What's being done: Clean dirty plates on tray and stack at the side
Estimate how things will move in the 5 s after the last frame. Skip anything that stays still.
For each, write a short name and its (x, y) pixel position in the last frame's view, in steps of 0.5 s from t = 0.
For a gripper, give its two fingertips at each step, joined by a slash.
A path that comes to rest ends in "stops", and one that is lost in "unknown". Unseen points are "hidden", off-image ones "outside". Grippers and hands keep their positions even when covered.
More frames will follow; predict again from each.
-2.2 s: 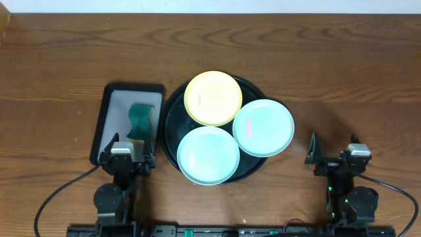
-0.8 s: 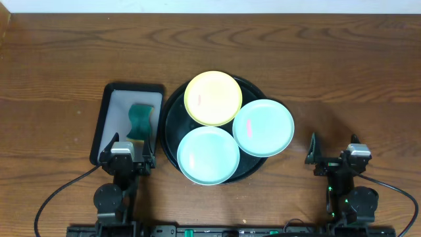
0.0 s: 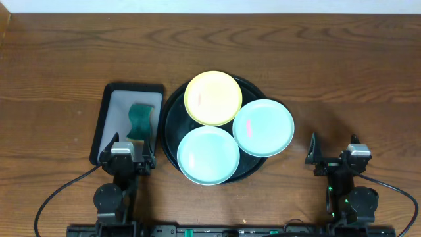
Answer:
robot's left gripper: (123, 132)/(151, 136) (123, 132)/(151, 136) (123, 132)/(151, 136) (123, 132)/(151, 136) (123, 132)/(151, 136) (111, 129)/(143, 132) (83, 112)/(122, 114) (111, 94)/(141, 96) (122, 95)/(147, 95) (123, 100)/(150, 100) (122, 100)/(152, 100)
robot's right gripper: (314, 134)/(350, 136) (314, 134)/(350, 136) (313, 134)/(349, 136) (313, 134)/(348, 136) (301, 138)/(333, 135) (304, 128)/(338, 119) (290, 95)/(320, 89) (258, 87)/(283, 80) (240, 96)/(267, 89) (240, 96)/(252, 94) (230, 98)/(246, 94)

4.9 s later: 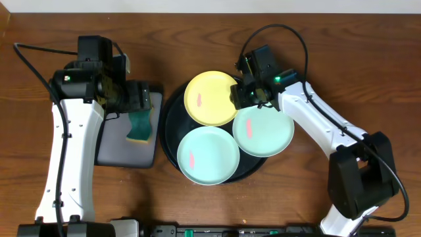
robot's right gripper: (231, 98)/(247, 95) (226, 100)/(242, 96) (226, 103)/(242, 98) (226, 103)/(243, 98) (221, 105)/(248, 97) stops

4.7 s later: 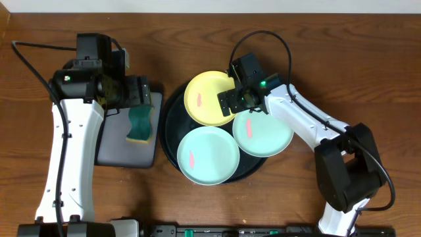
robot's left gripper: (121, 94)/(152, 93) (121, 94)/(152, 93) (121, 94)/(152, 93) (121, 94)/(152, 93) (121, 94)/(152, 93) (121, 85)/(152, 85) (127, 94)/(140, 94) (132, 108)/(144, 108) (136, 115)/(149, 115) stops
robot's right gripper: (221, 105)/(248, 97) (221, 105)/(248, 97) (221, 105)/(248, 97) (221, 105)/(248, 97) (228, 105)/(247, 99) (229, 98)/(243, 94) (231, 100)/(241, 98) stops

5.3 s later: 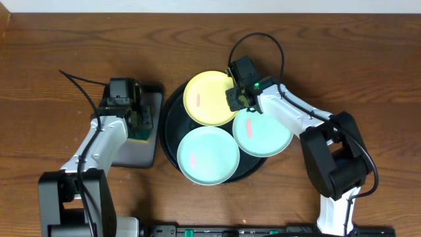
green and yellow sponge: (140, 123) (140, 123) (140, 123) (140, 123) (140, 123) (140, 123) (140, 123) (140, 123) (140, 123) (137, 119) (128, 102)
robot's left gripper: (136, 118)/(149, 118) (136, 119)/(150, 119) (135, 124)/(152, 124) (137, 124)/(149, 124) (137, 124)/(148, 123) (136, 122)/(149, 122) (136, 123)/(149, 122) (135, 124)/(151, 123) (138, 124)/(149, 124) (140, 118)/(142, 118) (130, 101)/(132, 101)

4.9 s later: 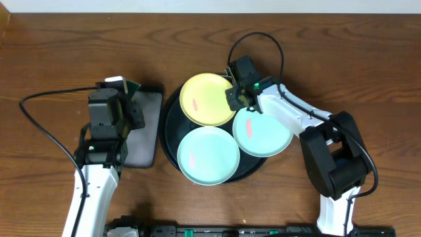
green and yellow sponge: (128, 102) (128, 103) (129, 105) (131, 110) (132, 115) (132, 116) (132, 116) (132, 116) (132, 117) stops
robot's left gripper: (130, 101)/(132, 101) (130, 103)/(132, 103) (131, 105)/(133, 104) (132, 109)/(134, 109) (133, 114)/(134, 114) (133, 116)/(135, 116) (133, 116)/(135, 116) (133, 116)/(135, 116) (134, 118)/(136, 118) stops
robot's right gripper: (236, 97)/(236, 97) (230, 99)/(241, 96) (222, 100)/(249, 94) stops

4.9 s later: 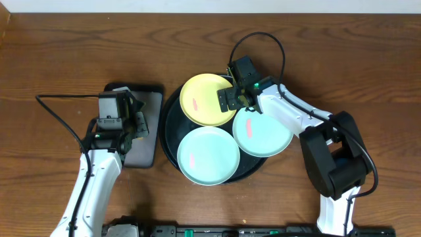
yellow plate: (209, 100) (210, 100) (210, 100) (210, 100) (208, 103) (205, 110) stops
mint green plate: (208, 155) (208, 156) (209, 157) (209, 157) (210, 159) (213, 168) stops
green and yellow sponge: (134, 120) (134, 120) (134, 119) (134, 118) (134, 117) (133, 113) (133, 111) (132, 109) (135, 112) (136, 112) (139, 109)
robot's left gripper: (136, 118)/(137, 118) (136, 118)/(137, 118) (136, 117)/(137, 117) (135, 116)/(137, 116) (135, 115)/(137, 115) (135, 111)/(137, 111) (136, 111)/(137, 111) (133, 108)/(135, 108) (137, 114)/(139, 114) (137, 110)/(139, 109) (140, 107)/(142, 107)
robot's right gripper: (222, 100)/(249, 94) (225, 104)/(246, 99) (224, 97)/(248, 88) (223, 101)/(242, 94) (229, 102)/(233, 100) (228, 98)/(228, 98) (225, 99)/(233, 96) stops

